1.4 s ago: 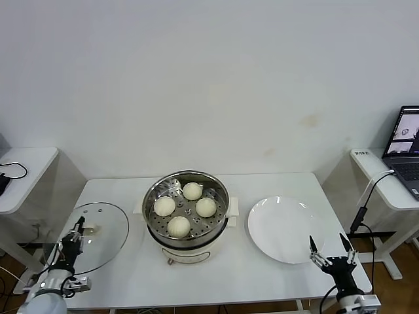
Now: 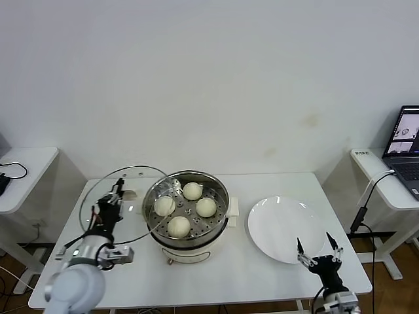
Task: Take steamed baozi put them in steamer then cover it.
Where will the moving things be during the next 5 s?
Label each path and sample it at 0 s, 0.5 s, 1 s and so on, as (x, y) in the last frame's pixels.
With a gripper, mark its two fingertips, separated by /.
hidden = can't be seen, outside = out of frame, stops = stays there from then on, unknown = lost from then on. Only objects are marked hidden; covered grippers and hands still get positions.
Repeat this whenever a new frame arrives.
glass lid with white handle: (126, 205) (154, 205) (177, 204) (184, 204) stops
robot's left gripper: (118, 181)/(119, 182) (152, 181)/(153, 182) (174, 179)/(174, 181) (185, 181)/(185, 183) (185, 180)/(186, 182) (188, 182)/(189, 183) (190, 177)/(191, 186) (182, 177)/(186, 196) (154, 195)/(173, 214) (97, 228)/(132, 236) (71, 251)/(106, 250)
robot's right gripper: (329, 233)/(301, 237) (318, 234)/(291, 239) (313, 236)/(287, 242) (311, 237)/(285, 243) (310, 238)/(284, 244) (308, 238)/(283, 245) (307, 238)/(282, 245) (307, 239)/(281, 246) (307, 241)/(282, 248) stops

